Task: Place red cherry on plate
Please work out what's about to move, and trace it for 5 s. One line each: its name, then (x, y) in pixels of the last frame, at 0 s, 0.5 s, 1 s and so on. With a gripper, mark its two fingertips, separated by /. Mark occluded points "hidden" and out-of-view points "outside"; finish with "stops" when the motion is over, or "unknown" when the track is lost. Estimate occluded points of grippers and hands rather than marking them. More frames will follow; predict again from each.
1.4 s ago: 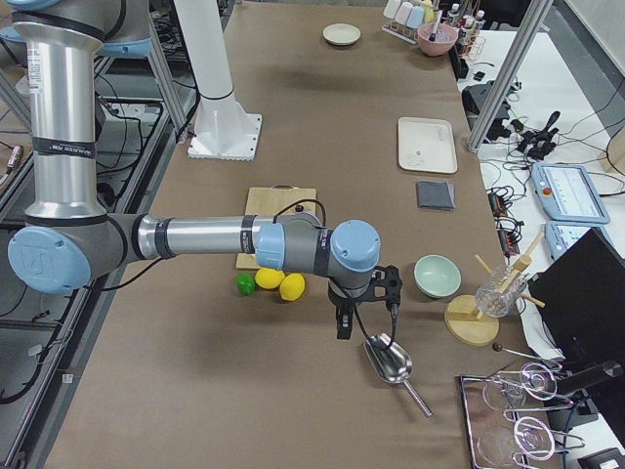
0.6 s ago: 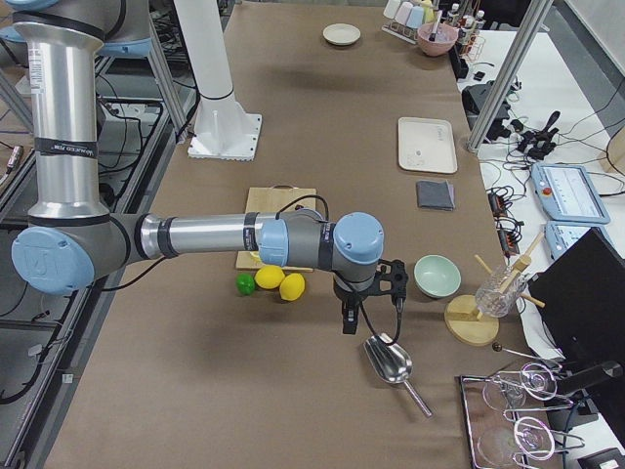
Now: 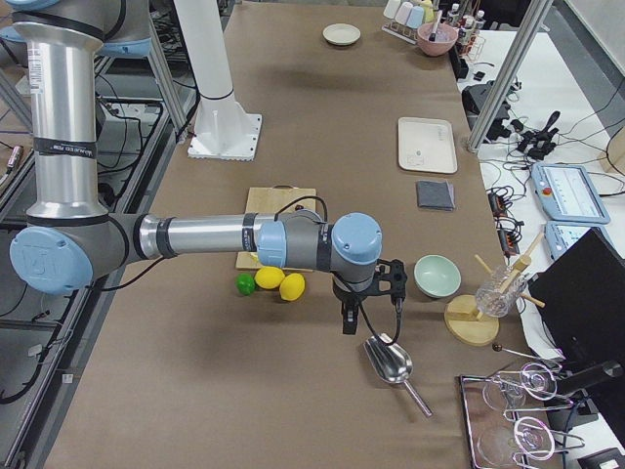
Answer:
robot's left gripper: outside outside outside outside outside outside outside outside outside outside outside/(347, 5)
robot's right gripper: (349, 290)/(349, 326) (349, 290)/(349, 326) (349, 290)/(349, 326) (350, 289)/(349, 326) (350, 289)/(349, 325) (349, 289)/(349, 325) (350, 289)/(350, 325) (351, 287)/(350, 323) (351, 287)/(351, 323) (353, 284)/(353, 320) (355, 280)/(356, 316)

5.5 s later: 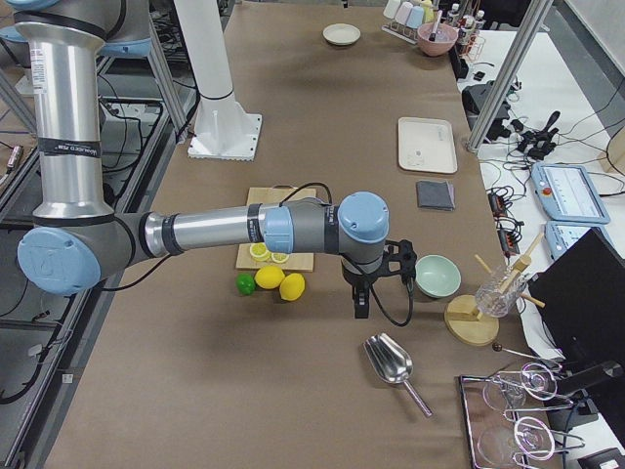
round cream plate: (342, 34) (342, 34) (342, 34) (342, 34) (342, 34) (342, 34) (333, 34) (341, 34) (350, 47) (358, 60) (365, 75)
robot's left gripper: (344, 6)/(342, 13) (340, 11)/(338, 17) (337, 18)/(335, 24) (336, 23)/(334, 30) (333, 28)/(331, 34) (332, 31)/(330, 35) (332, 33)/(332, 34) (340, 30)/(339, 30) (352, 27)/(352, 27) (365, 28)/(365, 28) (358, 67)/(358, 67)
robot's right gripper: (358, 276)/(360, 312) (359, 276)/(360, 311) (358, 276)/(359, 312) (358, 276)/(359, 311) (359, 275)/(360, 311) (364, 271)/(365, 307) (364, 271)/(365, 306) (364, 271)/(365, 307) (365, 271)/(368, 306) (367, 263)/(372, 296) (367, 238)/(374, 269)

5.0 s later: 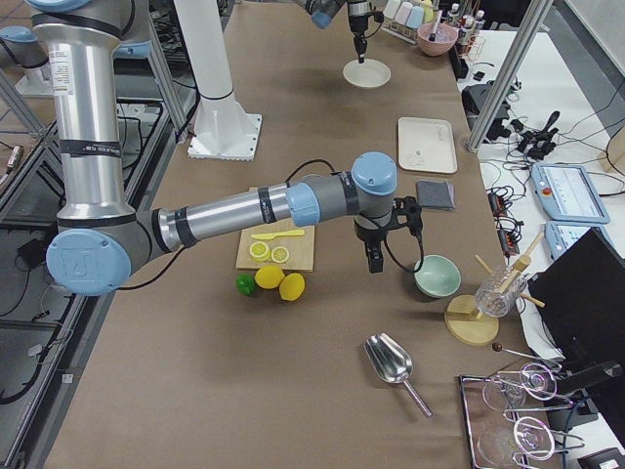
round cream plate: (366, 73) (354, 105) (342, 129) (334, 135) stops
dark red cherry: hidden hidden (302, 217) (302, 217) (302, 217) (302, 217) (302, 217) (302, 217) (302, 217) (303, 213) (311, 192)
robot's left gripper: (359, 64)/(359, 64) (348, 102)/(348, 102) (332, 120)/(333, 120) (325, 124)/(326, 125) (325, 120)/(326, 121) (328, 111)/(332, 117) (336, 105)/(341, 111) (340, 102)/(345, 108) stops
robot's right gripper: (368, 239)/(374, 270) (365, 227)/(373, 256) (357, 215)/(366, 243) (347, 203)/(354, 229) (328, 189)/(335, 212) (314, 188)/(324, 209) (306, 198)/(320, 216) (295, 204)/(311, 220) (291, 212)/(306, 227) (297, 215)/(304, 222) (301, 214)/(305, 219)

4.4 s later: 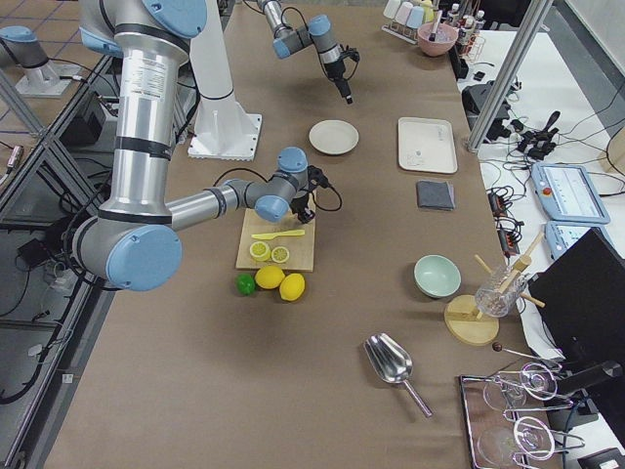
dark red cherry: (302, 217) (309, 196) (317, 176) (324, 155) (326, 140) (327, 129) (327, 132) (327, 135) stops
robot's left gripper: (343, 100)/(349, 106) (342, 100)/(348, 106) (348, 95)/(353, 102) (363, 71)/(364, 80) (368, 51)/(369, 61) (367, 46)/(367, 55) (367, 44)/(368, 54) (368, 44)/(368, 53) (366, 40)/(366, 48) (363, 7)/(361, 15) outside
robot's right gripper: (295, 214)/(305, 223) (300, 216)/(304, 220) (310, 197)/(314, 202) (322, 157)/(325, 162) (325, 127)/(328, 131) (326, 129)/(329, 133) (327, 136)/(329, 141) (326, 132)/(330, 140) (338, 115)/(344, 131) (361, 112)/(367, 133) (371, 185)/(379, 210)

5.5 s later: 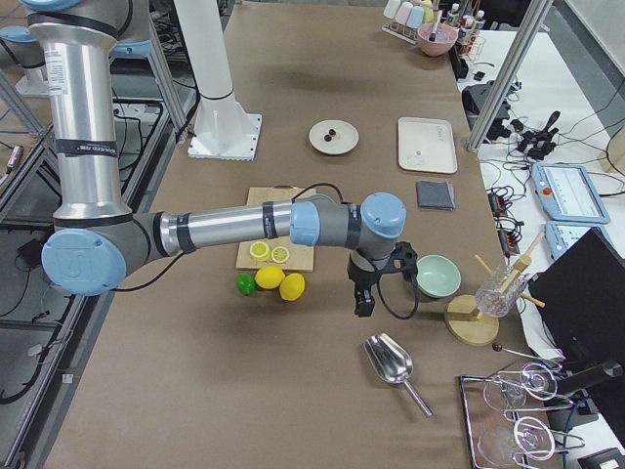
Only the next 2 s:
robot's right gripper: (353, 279)/(359, 312) (337, 302)/(339, 337) (340, 301)/(341, 336) stops

